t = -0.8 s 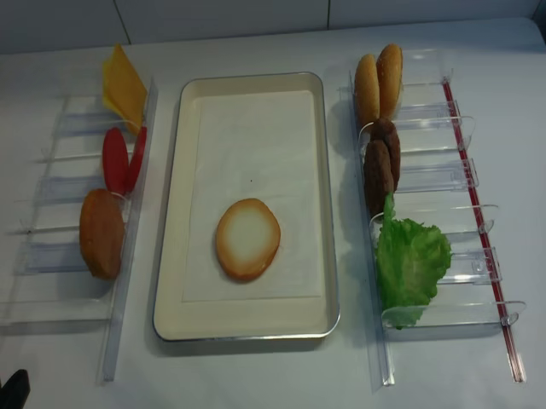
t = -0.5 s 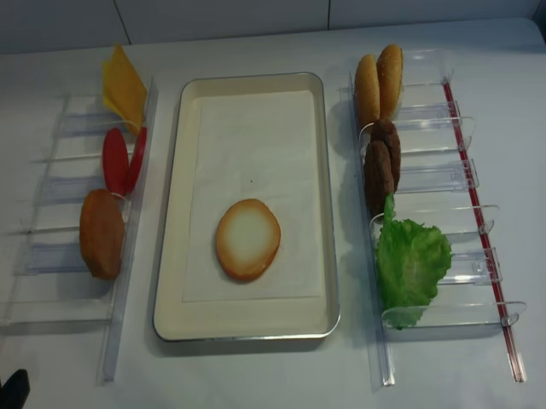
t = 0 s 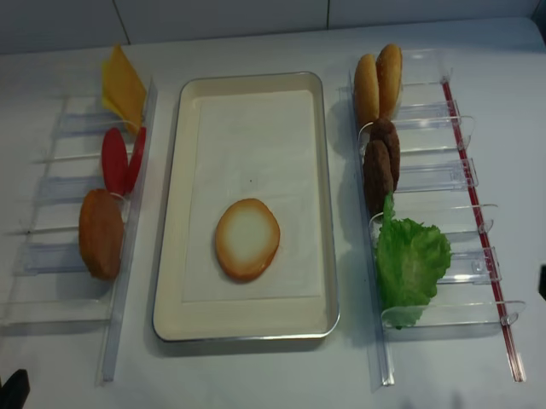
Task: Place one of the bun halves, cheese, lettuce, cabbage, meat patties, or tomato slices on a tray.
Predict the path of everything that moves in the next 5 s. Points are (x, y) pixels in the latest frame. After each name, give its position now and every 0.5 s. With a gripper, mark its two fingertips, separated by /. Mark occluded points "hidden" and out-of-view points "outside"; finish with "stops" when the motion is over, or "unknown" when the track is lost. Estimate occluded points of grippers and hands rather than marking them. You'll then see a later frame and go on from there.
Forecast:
round green lettuce leaf: (390, 243) (390, 243) (390, 243) (390, 243) (334, 238) (264, 233) (248, 235) (245, 239) (245, 239) (248, 236) (248, 235)
right gripper: outside (519, 266)/(532, 266) (453, 263)/(477, 261) (387, 260)/(422, 256) (324, 240)/(349, 236) (262, 215)/(272, 212) (251, 214)/(258, 211) (253, 219)/(260, 217) (253, 222)/(267, 217) (255, 198)/(270, 190) (301, 122)/(310, 114)

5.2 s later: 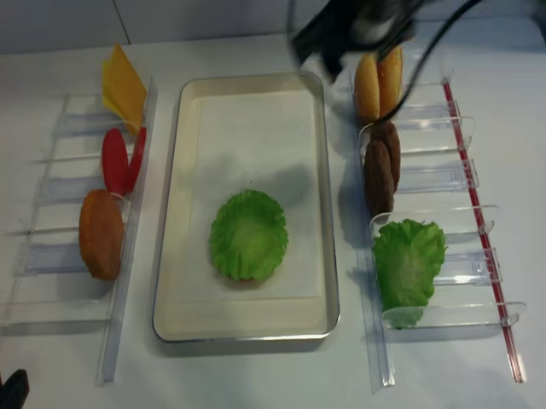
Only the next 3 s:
right gripper: (331, 81)/(340, 73) (489, 56)/(498, 52) outside outside outside outside outside

